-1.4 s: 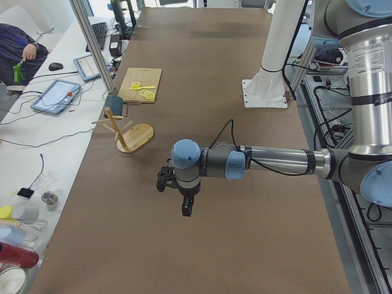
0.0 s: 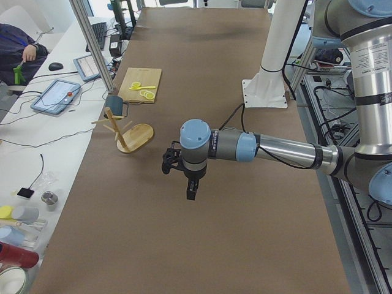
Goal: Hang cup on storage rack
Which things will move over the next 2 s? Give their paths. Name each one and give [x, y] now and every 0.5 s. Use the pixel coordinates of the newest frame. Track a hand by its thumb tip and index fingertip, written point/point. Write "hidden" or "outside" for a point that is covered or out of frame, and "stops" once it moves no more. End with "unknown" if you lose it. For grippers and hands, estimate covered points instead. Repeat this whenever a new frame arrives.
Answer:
hand on the left: outside outside [11, 64]/[21, 70] [21, 69]/[28, 73] [28, 73]/[33, 75]

